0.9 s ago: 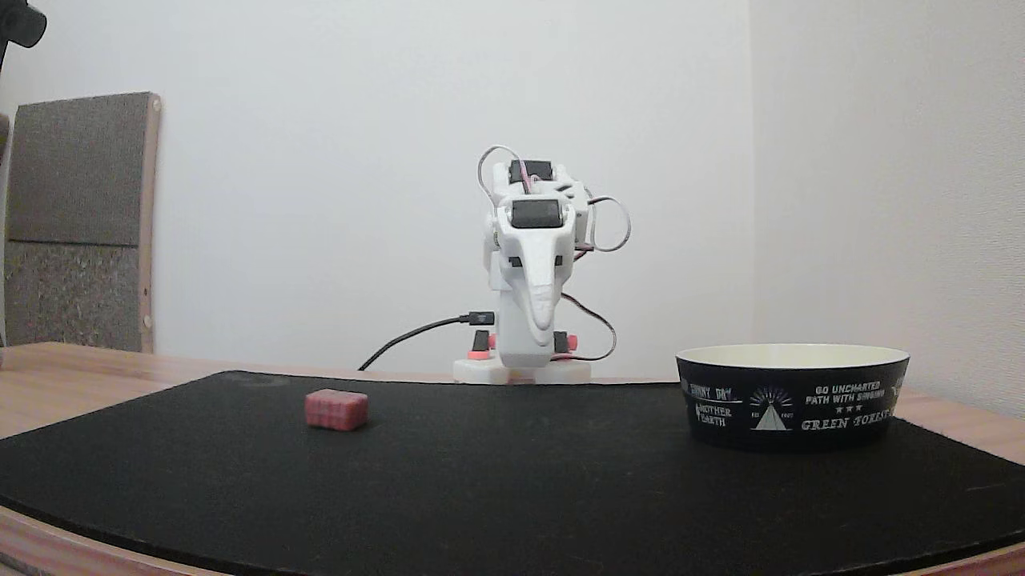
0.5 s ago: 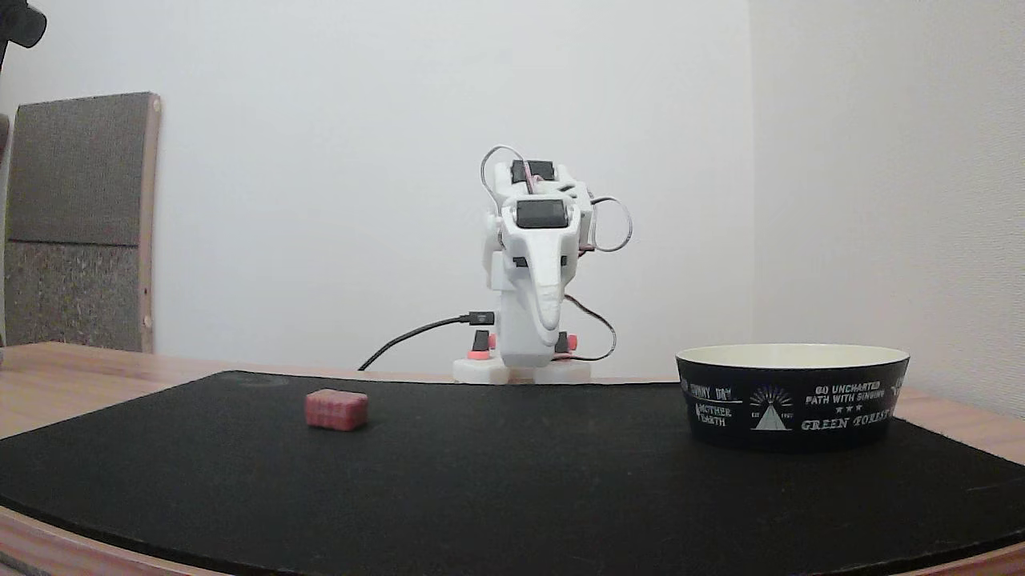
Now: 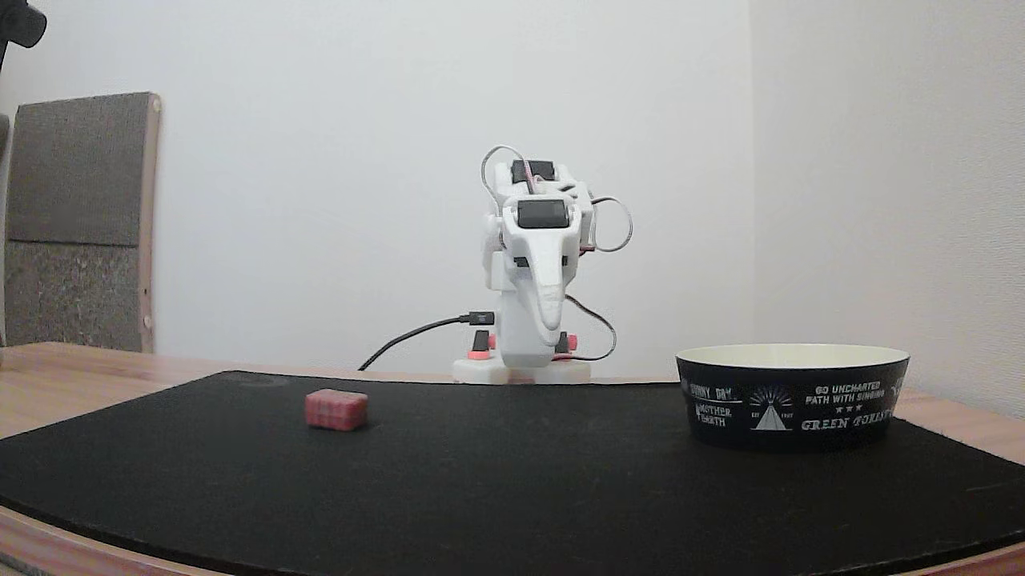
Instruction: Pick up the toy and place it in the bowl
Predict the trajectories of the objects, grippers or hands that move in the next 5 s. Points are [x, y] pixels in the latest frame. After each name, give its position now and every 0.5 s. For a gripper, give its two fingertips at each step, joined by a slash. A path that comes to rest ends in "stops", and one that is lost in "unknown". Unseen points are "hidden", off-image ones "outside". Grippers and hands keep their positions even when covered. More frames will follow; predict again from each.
white robot gripper: [549, 326]/[548, 342] [549, 326]/[548, 342] [448, 318]/[452, 338] [347, 310]/[357, 334] [290, 323]/[304, 344] [297, 366]/[315, 375] [305, 410]/[326, 407] [400, 413]/[404, 414] [553, 389]/[528, 405] [707, 365]/[652, 396] [647, 335]/[609, 361]

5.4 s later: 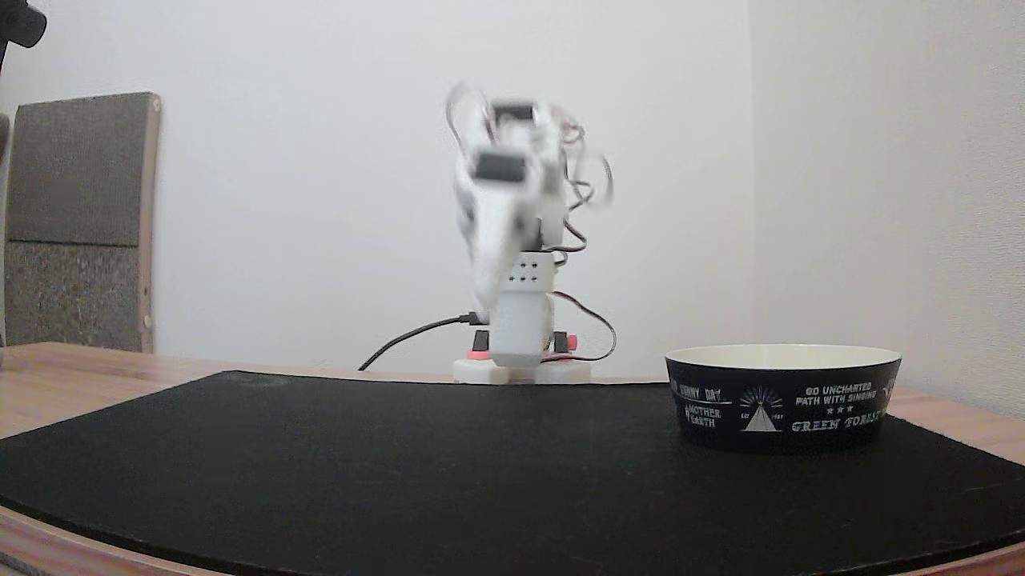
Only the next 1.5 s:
white robot gripper: [484, 307]/[485, 320] [512, 316]/[511, 329] [540, 324]/[537, 338] [557, 330]/[553, 344]

